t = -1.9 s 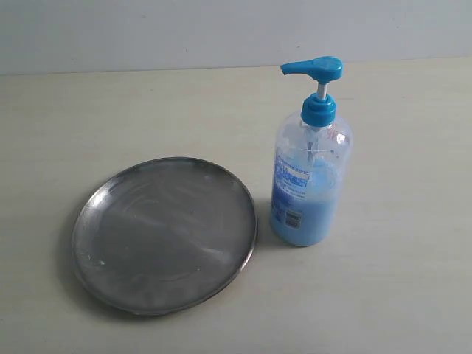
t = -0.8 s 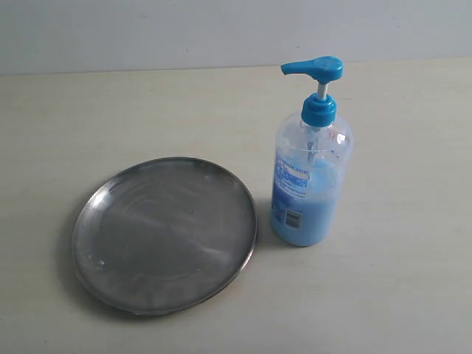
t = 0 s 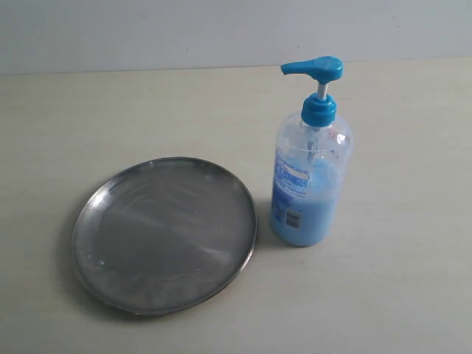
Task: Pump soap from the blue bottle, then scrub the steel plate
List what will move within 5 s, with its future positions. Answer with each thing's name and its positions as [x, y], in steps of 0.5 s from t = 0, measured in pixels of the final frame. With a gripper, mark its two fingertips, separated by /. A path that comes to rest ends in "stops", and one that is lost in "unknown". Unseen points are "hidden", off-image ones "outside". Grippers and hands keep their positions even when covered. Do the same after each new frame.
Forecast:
robot's right gripper: outside outside outside [441, 137]/[442, 137] [413, 155]/[413, 155] [410, 172]/[410, 172] [339, 199]/[398, 168] [306, 203]/[366, 162] [297, 185]/[356, 155] [293, 181]/[351, 155] [290, 187]/[347, 163]

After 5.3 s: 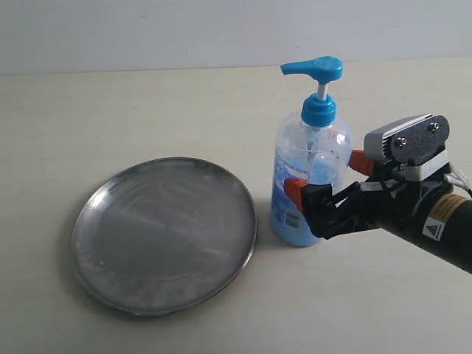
blue soap pump bottle: [310, 169] [309, 166] [309, 163] [302, 157] [292, 151] [287, 150] [280, 156] [271, 163] [266, 164] stops
robot's right gripper: [285, 185]/[346, 160] [262, 168]/[326, 151] [269, 162]/[326, 151] [264, 158]/[320, 143] [253, 155]/[306, 129] [253, 156]/[305, 128] [248, 169]/[301, 134] [243, 171]/[298, 137] [235, 175]/[290, 139] stops

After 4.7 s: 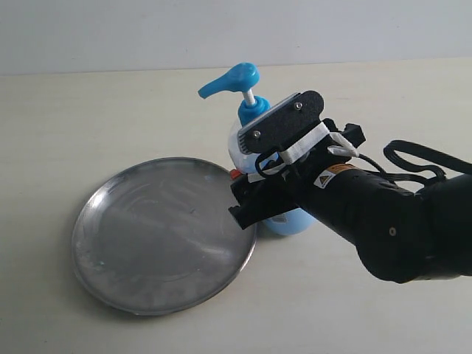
robot's left gripper: outside outside outside outside outside outside outside outside outside [50, 51]/[51, 52] [122, 25]/[123, 26]

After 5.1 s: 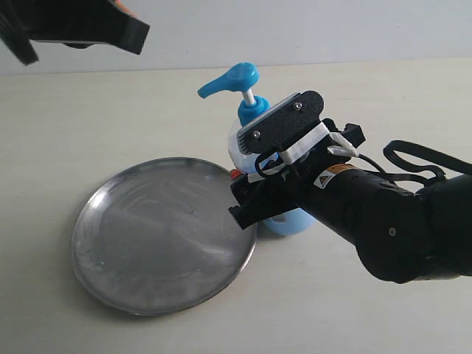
robot's left gripper: [136, 22]/[137, 22] [202, 21]/[203, 22] [224, 24]/[224, 24] [240, 34]/[241, 35] [241, 55]/[242, 55] [257, 48]/[258, 49] [248, 56]/[249, 56] [247, 62]/[248, 63] [248, 67]/[249, 67] [251, 69]/[251, 69] [251, 84]/[252, 85]

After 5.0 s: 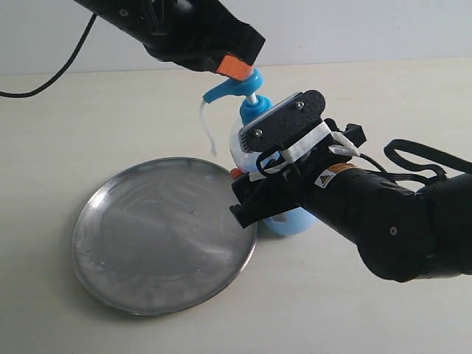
blue soap pump bottle: [268, 165] [273, 166] [277, 167] [266, 166] [280, 163] [304, 160] [322, 159] [329, 156] stops
robot's left gripper: [251, 84]/[252, 85] [264, 90]/[265, 91] [267, 87]/[268, 87] outside outside outside [15, 152]/[16, 153] [15, 147]/[16, 148] outside outside outside
robot's right gripper: [234, 175]/[288, 139] [237, 173]/[293, 140] [239, 172]/[296, 140] [232, 179]/[286, 141] [246, 172]/[303, 142] [275, 159]/[340, 144] [285, 151]/[352, 149] [292, 146]/[359, 148] [287, 148]/[357, 146] [279, 150]/[357, 144] [289, 118]/[374, 111]

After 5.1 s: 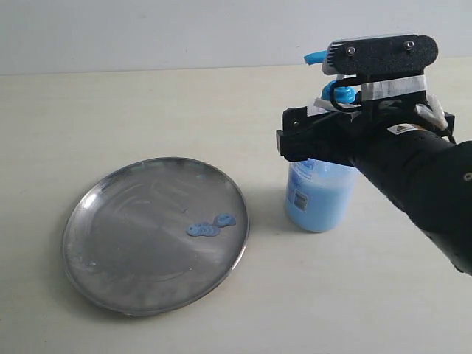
robot's left gripper: outside outside outside outside outside outside outside outside outside [32, 189]/[33, 190] [63, 219]/[63, 220]
robot's right gripper: [289, 115]/[376, 106] [302, 117]/[393, 104] [303, 125]/[395, 111] [323, 129]/[417, 108] [263, 201]/[338, 165] [252, 251]/[305, 163] outside/[336, 257] [330, 268]/[359, 206] [329, 222]/[329, 221] [332, 168]/[332, 167] [417, 128]/[418, 127]

